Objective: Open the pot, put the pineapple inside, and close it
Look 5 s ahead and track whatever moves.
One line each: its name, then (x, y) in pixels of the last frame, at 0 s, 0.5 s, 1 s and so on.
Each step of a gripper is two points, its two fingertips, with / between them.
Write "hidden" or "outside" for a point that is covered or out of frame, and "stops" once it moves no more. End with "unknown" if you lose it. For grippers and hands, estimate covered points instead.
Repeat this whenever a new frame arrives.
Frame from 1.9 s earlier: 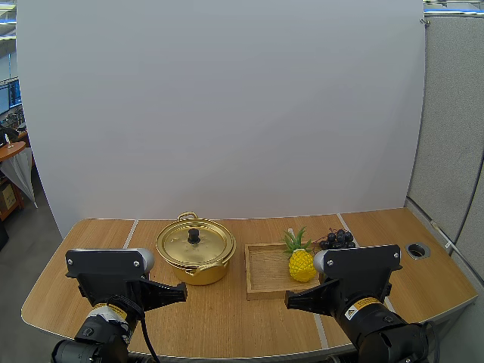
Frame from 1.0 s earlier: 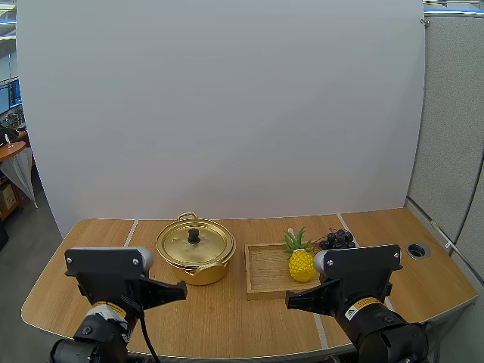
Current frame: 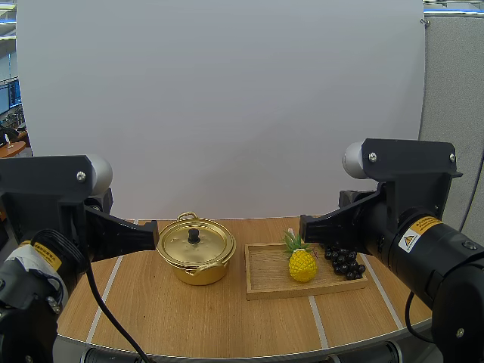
gold pot lid with black knob: (195, 242) (195, 242) (195, 242) (195, 242) (195, 242) (195, 242) (195, 242) (195, 242) (192, 235) (179, 118) (159, 51)
left gripper: (108, 191)/(103, 191) (140, 195)/(128, 194) (162, 198)/(134, 194) (183, 217)/(151, 201) (206, 209)/(180, 197) (209, 219)/(185, 207) (207, 229)/(184, 219) (199, 238)/(189, 234) (196, 231)/(186, 226) (183, 109)/(171, 104) outside
right gripper: (342, 194)/(347, 194) (333, 204)/(350, 201) (323, 203)/(355, 202) (310, 205)/(361, 204) (309, 209)/(361, 209) (309, 209)/(361, 209) (309, 209)/(361, 209) (309, 209)/(361, 209) (309, 209)/(361, 209) (309, 210)/(361, 210) (304, 208)/(354, 209)

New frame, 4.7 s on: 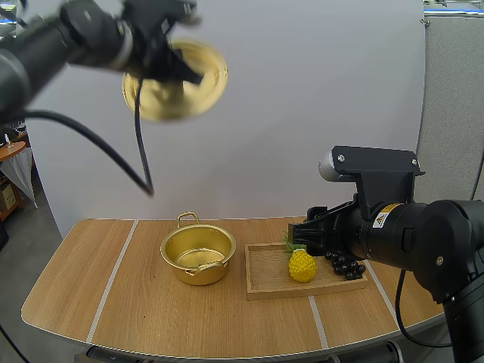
gold pot lid with black knob: (175, 79) (151, 37) (130, 0) stops
yellow toy pineapple: (301, 258) (301, 258) (301, 258) (301, 258) (301, 258) (301, 258) (301, 258) (301, 258) (300, 255) (280, 235) (213, 202)
right gripper: (309, 210)/(361, 210) (302, 207)/(350, 208) (295, 206)/(339, 209) (293, 226)/(333, 227) (292, 245)/(327, 245) (290, 255)/(323, 254) (289, 257)/(320, 256) (288, 263)/(319, 261) (288, 264)/(316, 261) (271, 247)/(299, 240) (211, 219)/(237, 209)

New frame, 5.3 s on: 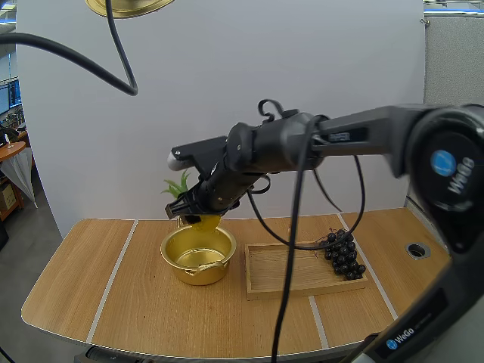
yellow toy pineapple: (195, 206) (197, 237) (199, 247) (201, 251) stops
right gripper: (194, 222)/(219, 212) (193, 250)/(218, 241) (194, 259)/(219, 250) (191, 248)/(219, 239) (190, 232)/(221, 221) (208, 203)/(244, 188) (249, 224)/(289, 204) (261, 254)/(300, 233) (278, 258)/(296, 247) (287, 251)/(292, 247) (284, 223)/(289, 219)

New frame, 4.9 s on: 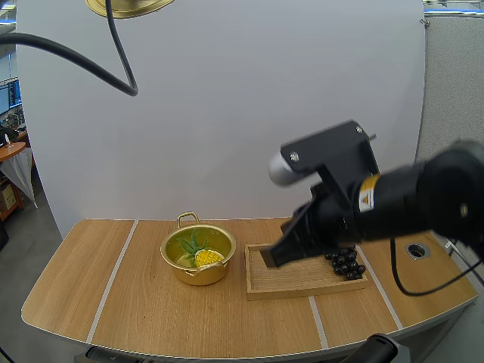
gold pot lid with black knob: (130, 0) (130, 0) (144, 34) (158, 69) (175, 130) (193, 199) (195, 223) (195, 235) (198, 242) stops
left gripper: outside outside outside (163, 71)/(151, 64) (178, 126)/(166, 119) (195, 195)/(185, 188) (198, 219)/(189, 213) (198, 232)/(189, 225) (201, 239)/(191, 232) (200, 224)/(189, 216) (194, 146)/(178, 134)
right gripper: (283, 230)/(287, 226) (290, 194)/(295, 192) (292, 195)/(298, 193) stops

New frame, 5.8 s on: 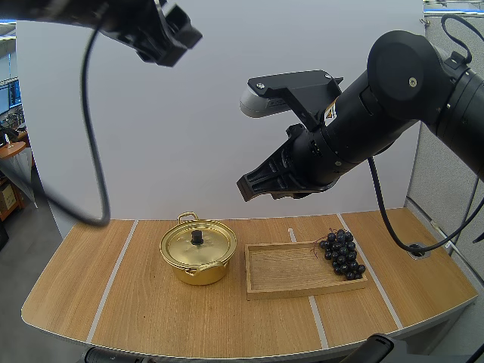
left gripper: (184, 22)/(160, 3) (154, 0)/(132, 0) (152, 61)/(141, 57) (138, 102)/(131, 96) (116, 108)/(109, 104) (129, 156)/(123, 154) (136, 205)/(132, 204) (139, 247)/(135, 246) (139, 261)/(135, 260) stops
right gripper: (296, 197)/(301, 194) (306, 164)/(311, 160) (332, 133)/(337, 129) (371, 100)/(377, 97) (397, 75)/(404, 73) (352, 159)/(358, 158) (332, 222)/(336, 221) (328, 257)/(332, 256) (328, 265)/(332, 264) stops

